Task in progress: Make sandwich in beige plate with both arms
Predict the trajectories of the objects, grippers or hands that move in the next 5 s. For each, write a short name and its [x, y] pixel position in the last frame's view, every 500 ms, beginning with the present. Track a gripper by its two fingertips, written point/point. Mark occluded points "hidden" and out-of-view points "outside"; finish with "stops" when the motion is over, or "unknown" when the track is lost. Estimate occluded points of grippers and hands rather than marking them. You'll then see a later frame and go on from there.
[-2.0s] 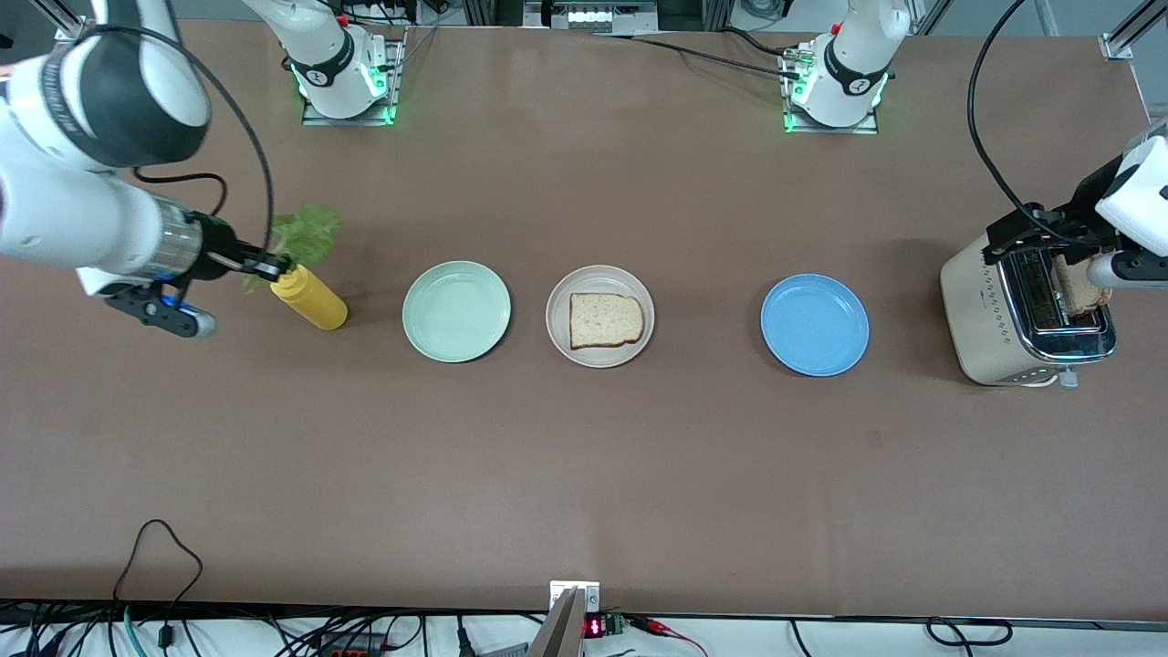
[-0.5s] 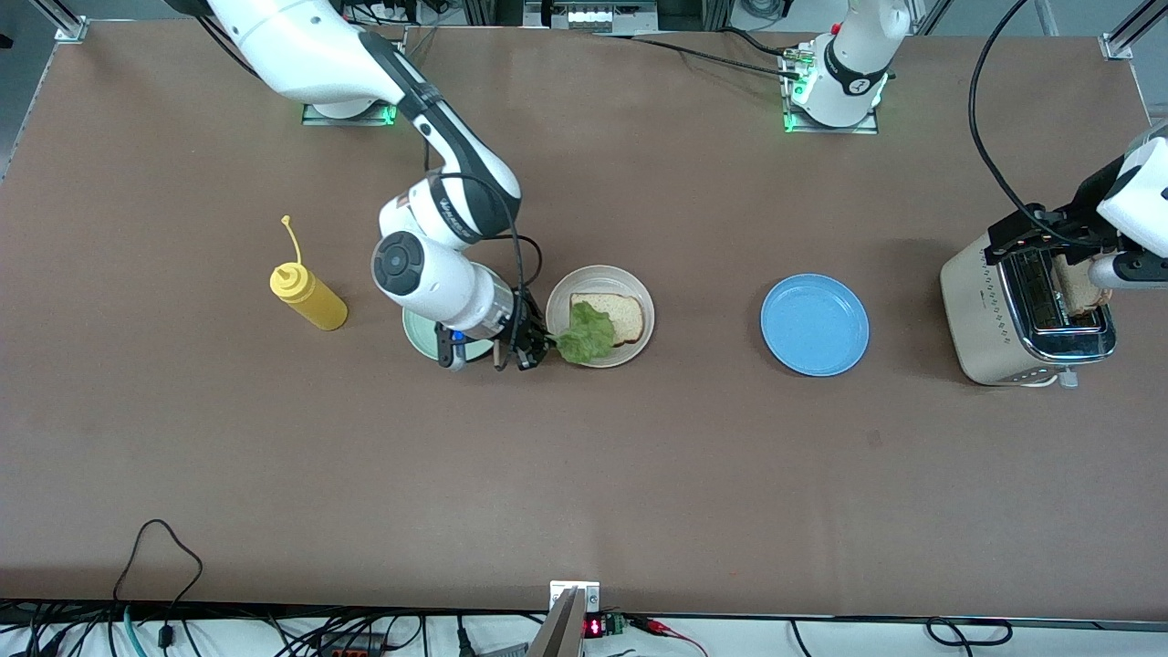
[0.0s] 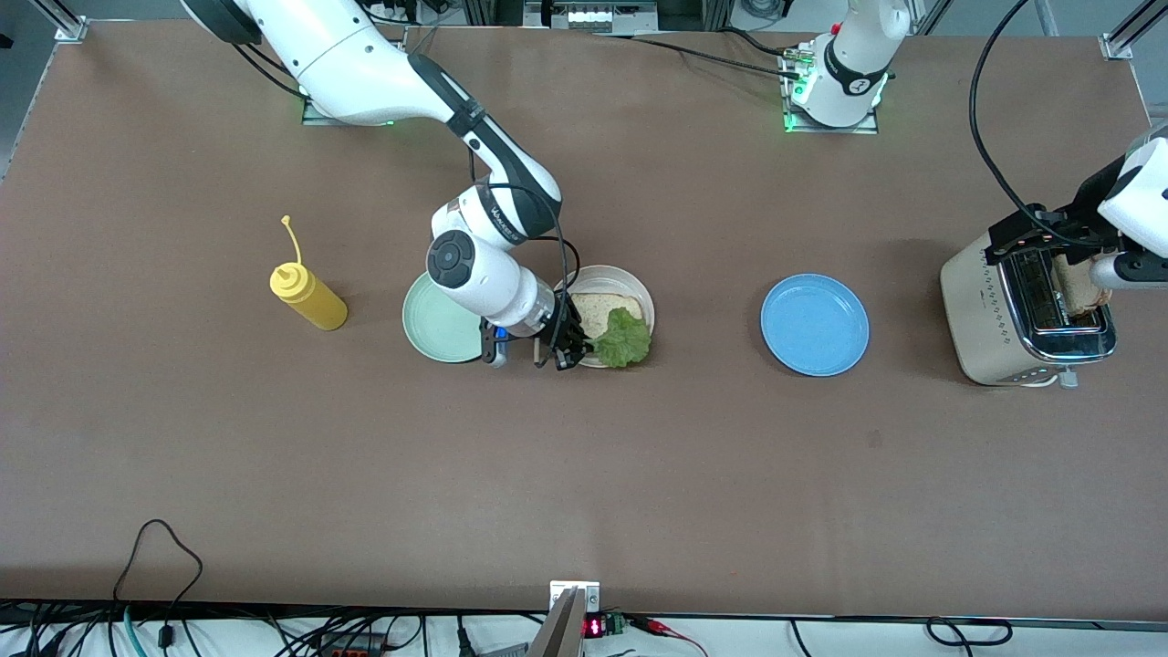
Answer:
green lettuce leaf: [620, 338] [626, 332] [616, 326] [606, 320] [602, 321] stops
robot's left gripper: [990, 258]/[1064, 258] [990, 258]/[1064, 258] [990, 258]/[1064, 258] [990, 258]/[1064, 258] [990, 258]/[1064, 258] [995, 267]/[1067, 265] [1049, 281]/[1116, 271] [1086, 292]/[1141, 281] [1100, 293]/[1157, 289] [1084, 292]/[1138, 292] [1081, 286]/[1118, 286]
robot's right gripper: [587, 346]/[587, 351] [593, 336]/[593, 342] [586, 315]/[587, 320] [574, 310]/[576, 322] [565, 297]/[573, 340] [511, 282]/[530, 331] [359, 271]/[398, 310] [194, 265]/[249, 283] [14, 223]/[92, 231] outside/[75, 201] [37, 215]/[109, 221]

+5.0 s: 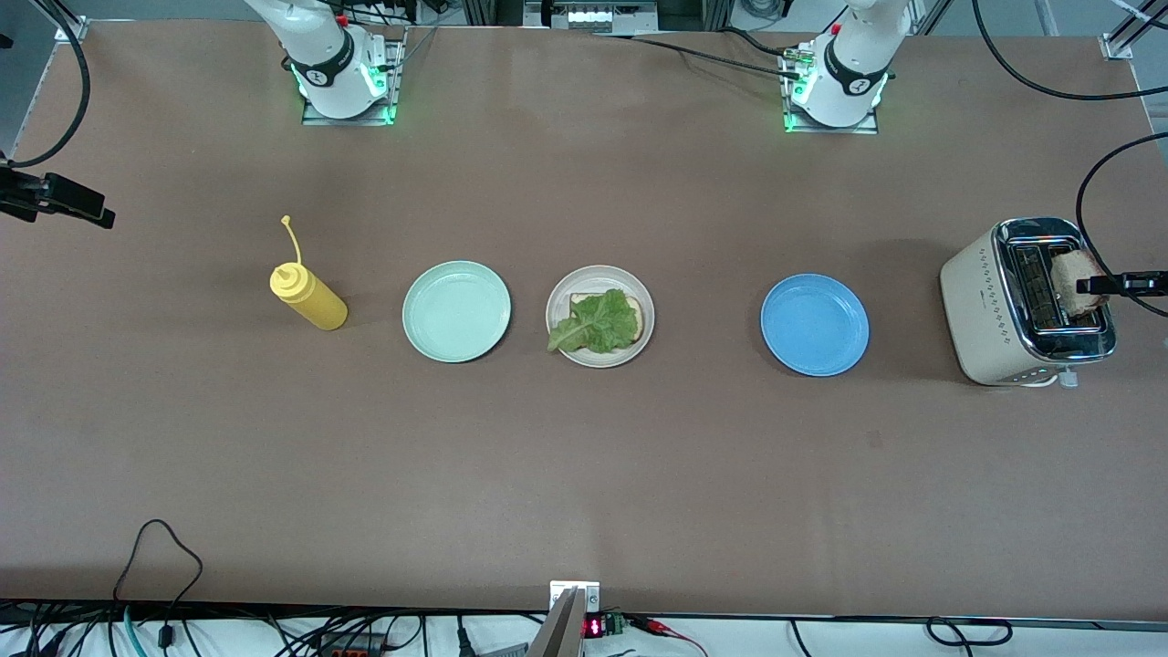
slice of toast: [1075, 285] [1075, 285] [1075, 281] [1072, 280] [1069, 279] [1052, 279] [996, 272] [875, 259] [752, 252] [655, 258] [608, 272]
robot's left gripper: [1081, 286]/[1118, 286] [1084, 285]/[1103, 284] [1091, 280]/[1096, 280] [1091, 272]/[1095, 272] [1082, 277]/[1086, 278] [1061, 271]/[1066, 271] [1020, 259]/[1026, 260] [911, 248]/[916, 250] [751, 230]/[756, 232] [667, 255]/[671, 257] [616, 266]/[621, 267]
robot's right gripper: [37, 215]/[108, 221] [46, 215]/[117, 221] [63, 218]/[134, 222] stops

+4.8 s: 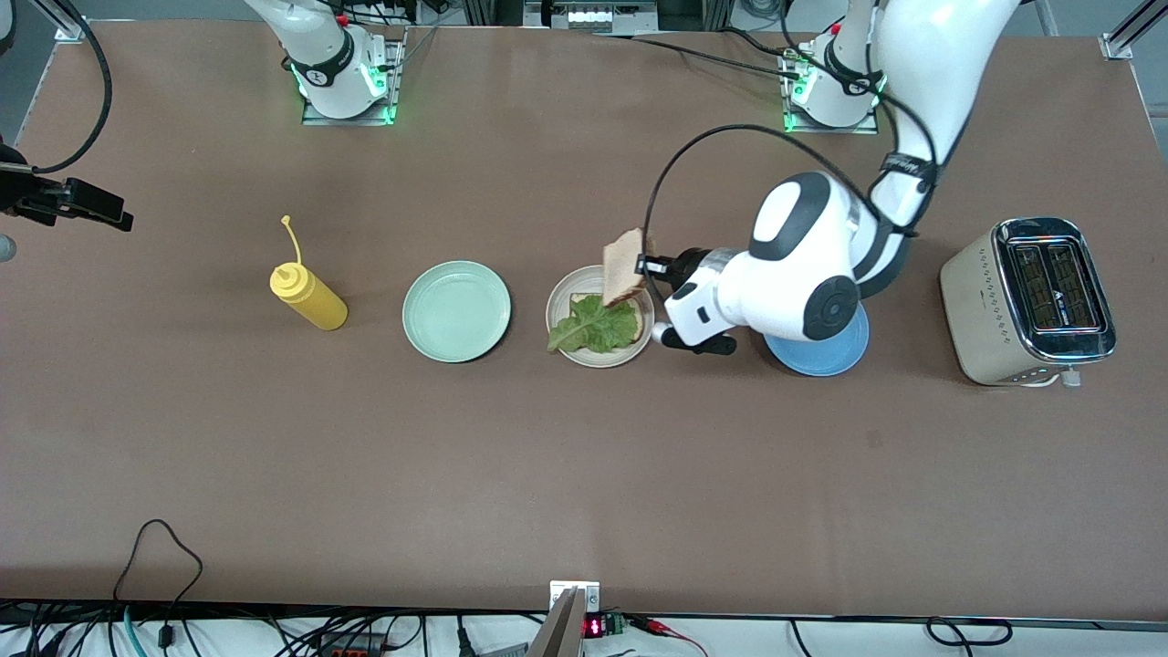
slice of toast: [622, 266] [591, 279] [591, 298] [591, 301] [591, 301] [591, 292] [591, 289] [591, 291] [592, 295] [598, 304] [603, 313]
robot's left gripper: [636, 262]/[640, 263] [605, 276]/[609, 277] [604, 296]/[608, 297] [611, 304]/[615, 305] [611, 305]/[614, 305] [614, 294]/[616, 295] [612, 291]/[614, 292] [611, 293]/[613, 294] [613, 297]/[615, 299] [623, 310]/[624, 311] [625, 322]/[635, 330]

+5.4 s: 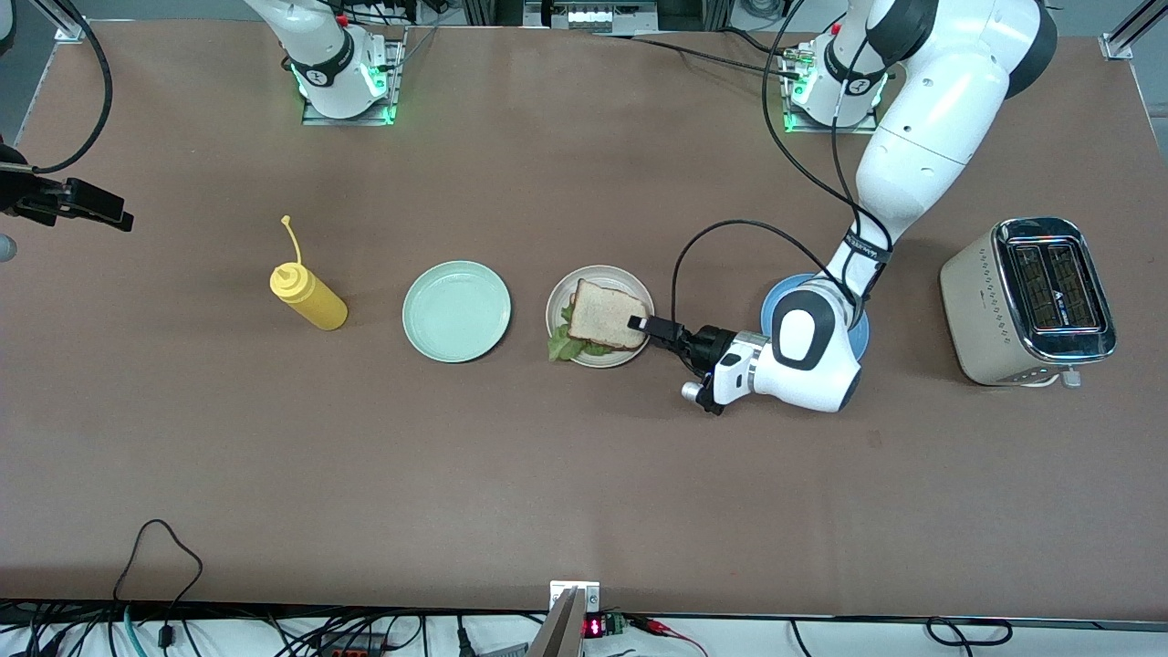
robot's left gripper: [628, 322]/[647, 337] [640, 322]/[660, 341] [708, 316]/[736, 346] [798, 329]/[832, 358] [866, 329]/[911, 358] [959, 348]/[1023, 361] [1000, 322]/[1073, 323] [991, 278]/[1065, 277] [987, 266]/[1061, 266] [992, 244]/[1066, 243] [993, 228]/[1066, 226]
robot's right gripper: [57, 219]/[127, 224] [57, 219]/[127, 224] [57, 219]/[127, 224] [59, 220]/[130, 224] [59, 220]/[130, 224] [60, 220]/[131, 224] [64, 217]/[135, 222] [76, 219]/[147, 221] [68, 218]/[141, 220] [78, 213]/[151, 213] [79, 213]/[153, 214]

